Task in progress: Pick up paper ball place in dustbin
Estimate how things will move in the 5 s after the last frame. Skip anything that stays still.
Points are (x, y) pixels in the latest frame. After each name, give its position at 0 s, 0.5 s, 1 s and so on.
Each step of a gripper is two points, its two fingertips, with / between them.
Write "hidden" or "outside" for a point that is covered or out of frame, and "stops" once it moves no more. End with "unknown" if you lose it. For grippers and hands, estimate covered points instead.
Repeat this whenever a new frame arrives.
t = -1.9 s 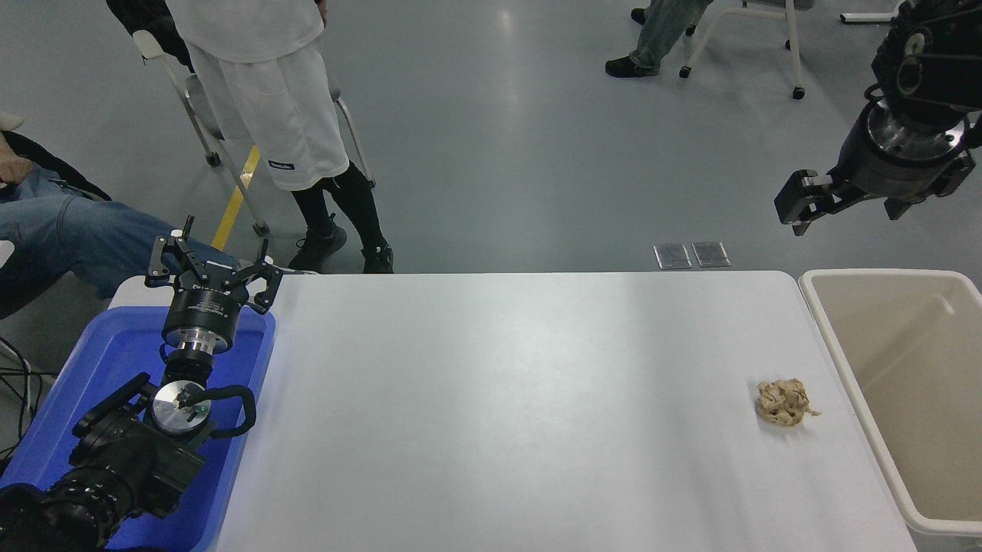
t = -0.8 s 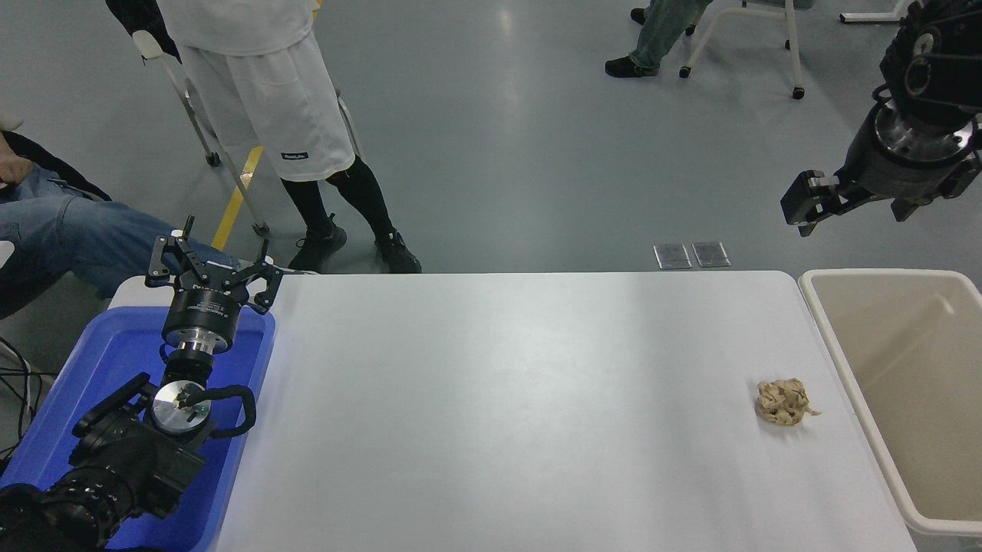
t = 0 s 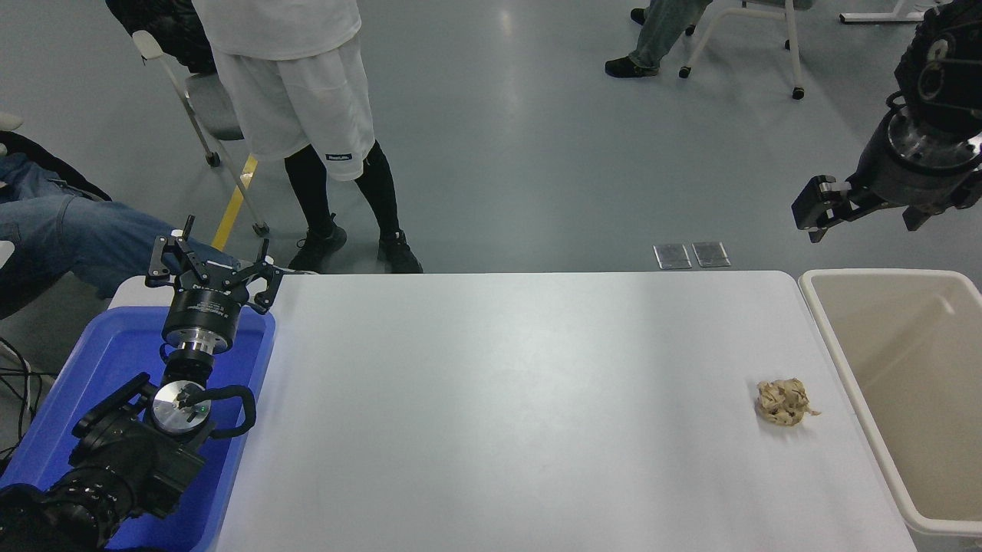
robot's right gripper: (824, 232)/(915, 224) (809, 259)/(892, 270) (841, 338)/(922, 346) (812, 343)/(886, 352) (807, 351)/(877, 366) (791, 370)/(856, 390) (768, 376)/(830, 397) (757, 380)/(817, 401) (759, 385)/(816, 405) (764, 392)/(801, 406) (778, 409)/(778, 409)

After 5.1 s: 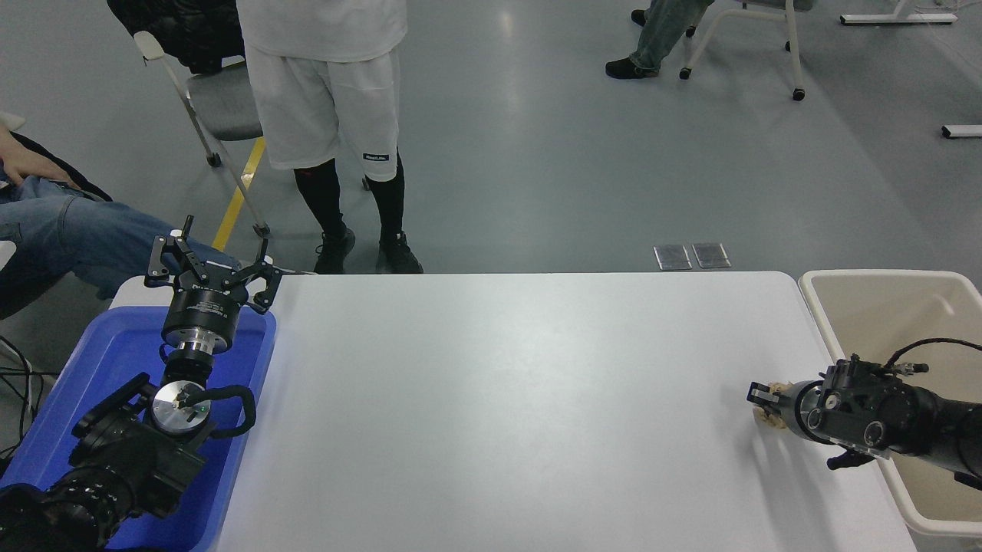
crumpled brown paper ball: (778, 406) (779, 403) (780, 388) (821, 307) (841, 189) (864, 160) (961, 189) hidden hidden hidden (979, 389)
robot's right gripper: (778, 411)/(778, 411) (780, 404)/(780, 404) (781, 384)/(781, 384) (818, 301)/(818, 301) (840, 184)/(840, 184) (869, 150)/(869, 150) outside outside outside outside outside

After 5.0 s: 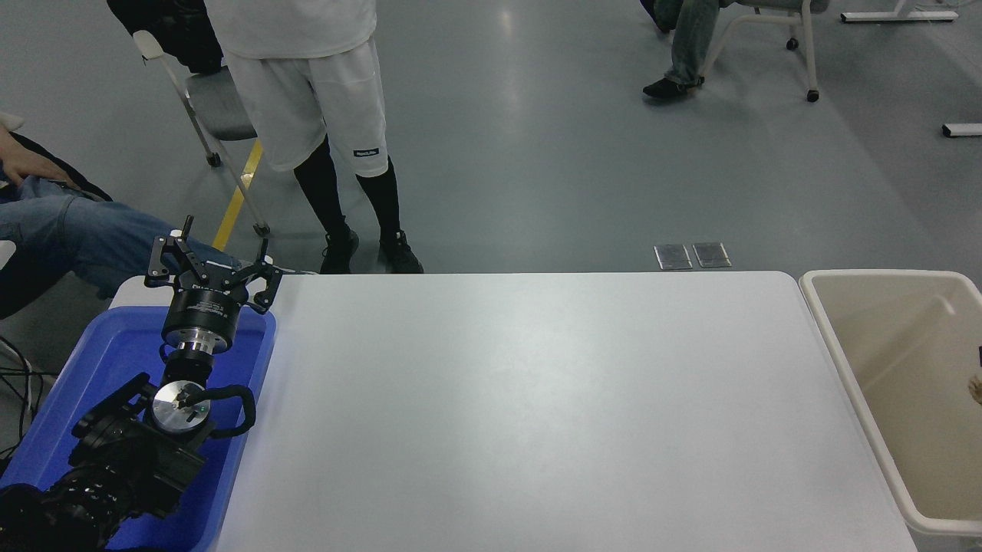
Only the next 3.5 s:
crumpled brown paper ball: (979, 389) (962, 391) (953, 388) (944, 400) hidden hidden hidden hidden
robot's right gripper: outside (976, 393)/(976, 393) (971, 363)/outside outside (946, 326)/(940, 387) (877, 257)/(842, 310) (844, 212)/(790, 255) (805, 212)/(749, 249)

